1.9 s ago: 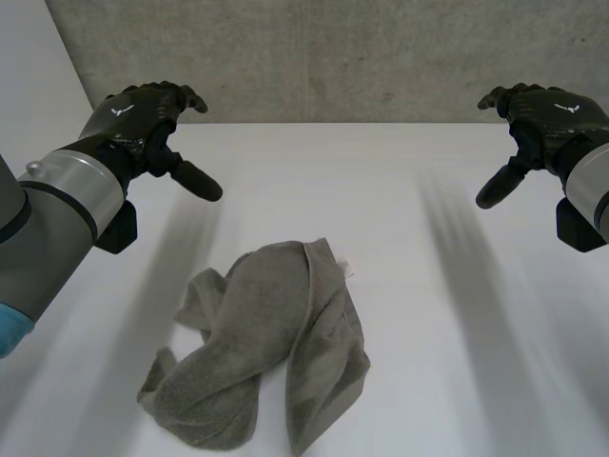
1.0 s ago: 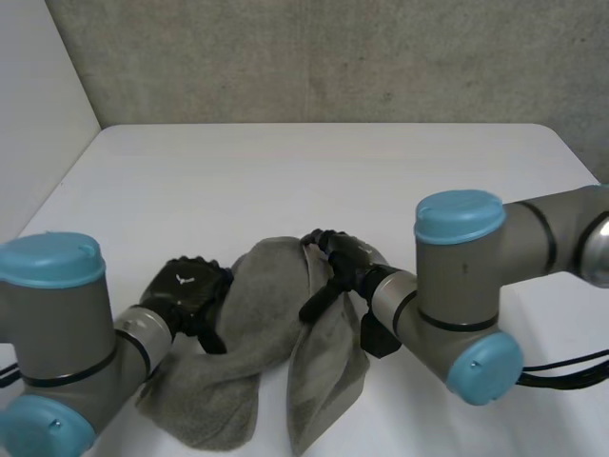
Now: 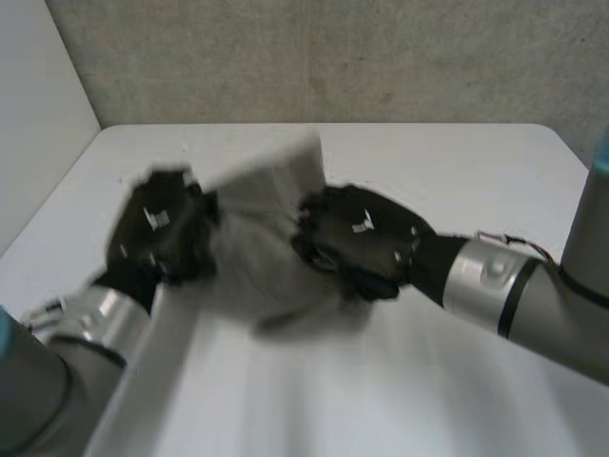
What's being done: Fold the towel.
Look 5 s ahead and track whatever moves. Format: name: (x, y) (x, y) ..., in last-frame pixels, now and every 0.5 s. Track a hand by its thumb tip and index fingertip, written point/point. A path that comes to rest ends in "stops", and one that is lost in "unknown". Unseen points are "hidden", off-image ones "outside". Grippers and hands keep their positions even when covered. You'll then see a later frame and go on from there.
grey towel: (271, 249) (275, 280) (277, 298) (276, 295) (285, 189) (364, 293) (372, 294) (381, 295) (390, 291) (350, 284) (343, 305)
left hand: (206, 270)/(213, 228) (234, 284)/(251, 231) (247, 293)/(266, 245) (238, 296)/(247, 275) (225, 171)/(226, 152) (229, 287)/(232, 258) (270, 300)/(277, 264) (311, 313)/(321, 270) (303, 298)/(310, 277) (191, 211)/(189, 196) (207, 258)/(208, 223)
right hand: (309, 264)/(298, 240) (359, 308)/(348, 254) (378, 330)/(368, 269) (352, 316)/(343, 288) (347, 154)/(325, 129) (413, 299)/(383, 224) (449, 306)/(422, 237) (486, 313)/(462, 251) (486, 279)/(477, 248) (436, 268)/(411, 240) (433, 301)/(410, 265)

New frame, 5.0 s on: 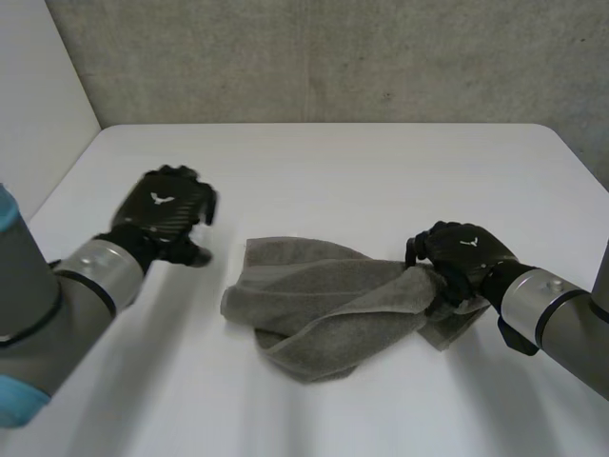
grey towel: (343, 305) (344, 305) (344, 305) (343, 289) (358, 274) (358, 293) (330, 128) (327, 97) (341, 157) (354, 216) (361, 243)
left hand: (207, 258)/(208, 223) (270, 297)/(271, 267) (332, 336)/(334, 311) (270, 266)/(277, 240) (259, 281)/(255, 264) (285, 338)/(284, 317) outside outside outside (247, 281)/(247, 257) (258, 285)/(259, 263)
right hand: (433, 301)/(410, 265) (433, 293)/(415, 262) (434, 286)/(420, 259) (447, 288)/(430, 254) (478, 235)/(463, 208) (478, 243)/(463, 219) outside outside outside (519, 243)/(505, 217) (515, 248)/(501, 223)

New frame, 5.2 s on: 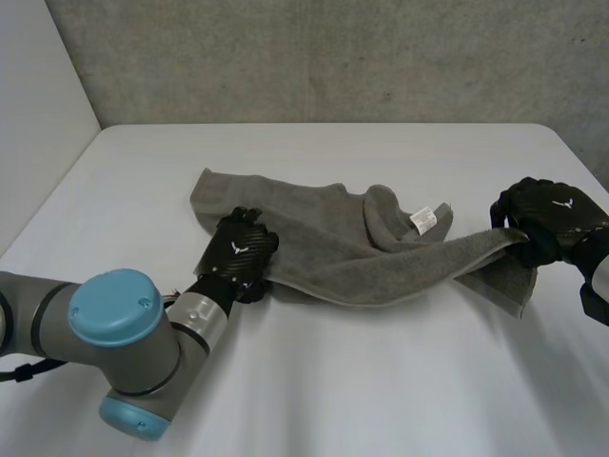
grey towel: (362, 246) (366, 230) (347, 243) (340, 246) (330, 249) (319, 254) (317, 254) (319, 251) (319, 265) (317, 258) (318, 88)
left hand: (265, 288)/(267, 267) (225, 230)/(224, 209) (210, 277)/(212, 257) (190, 294)/(193, 274) (163, 293)/(165, 274) (137, 280)/(137, 261) (120, 248)/(116, 230) (108, 195)/(101, 178) (112, 232)/(106, 214) (115, 225)/(108, 207) outside
right hand: (512, 251)/(498, 228) (521, 234)/(508, 209) (501, 255)/(486, 231) (502, 256)/(488, 233) (501, 273)/(490, 253) (492, 300)/(487, 280) (492, 289)/(484, 269) (503, 243)/(491, 224) (499, 296)/(484, 274) (509, 262)/(492, 240) outside

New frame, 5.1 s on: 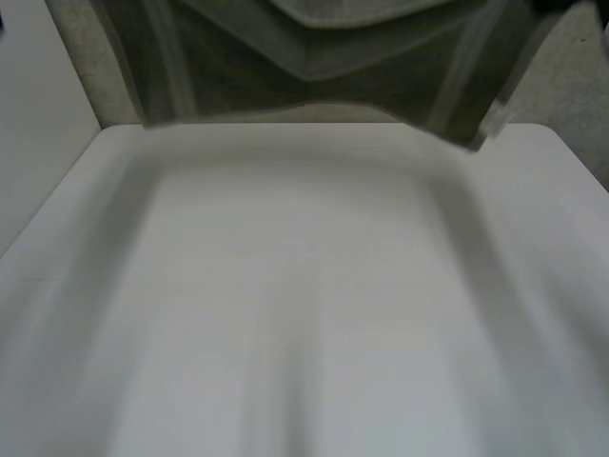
grey towel: (319, 46) (326, 182) (327, 241) (325, 249) (324, 255) (325, 255) (325, 255) (325, 255) (327, 255) (333, 253) (343, 254)
left hand: outside (103, 208)/(95, 190) (115, 209)/(109, 192) (136, 213)/(133, 194) (155, 220)/(154, 193) (164, 238)/(162, 177) (149, 250)/(149, 185) (151, 297)/(160, 241) (149, 284)/(152, 252) (155, 281)/(151, 248) (146, 284)/(150, 225)
right hand: outside (536, 247)/(517, 221) (527, 241)/(509, 216) (514, 231)/(495, 208) (502, 229)/(482, 201) (505, 251)/(475, 190) (517, 252)/(490, 179) (522, 309)/(498, 252) (519, 288)/(498, 254) (524, 284)/(511, 261) (538, 286)/(526, 262)

